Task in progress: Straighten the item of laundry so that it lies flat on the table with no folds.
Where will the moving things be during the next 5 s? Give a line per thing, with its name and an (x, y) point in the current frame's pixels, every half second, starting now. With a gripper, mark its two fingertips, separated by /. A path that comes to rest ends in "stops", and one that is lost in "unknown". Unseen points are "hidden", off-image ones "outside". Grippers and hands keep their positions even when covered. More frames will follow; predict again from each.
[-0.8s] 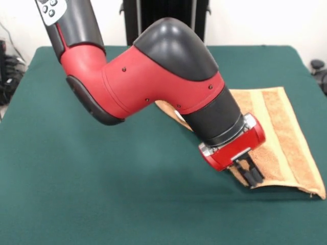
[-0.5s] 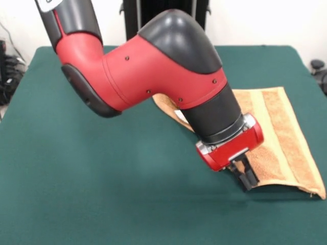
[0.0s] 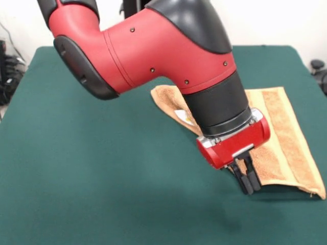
gripper: (257, 190)/(257, 190) (259, 195)/(259, 195) (257, 198)/(257, 198) (268, 194)/(246, 205) (263, 196)/(241, 207) (261, 188)/(239, 199) (255, 169)/(234, 180) (256, 153)/(234, 164) (262, 151)/(240, 163) (265, 152)/(244, 164) (262, 154)/(242, 165)

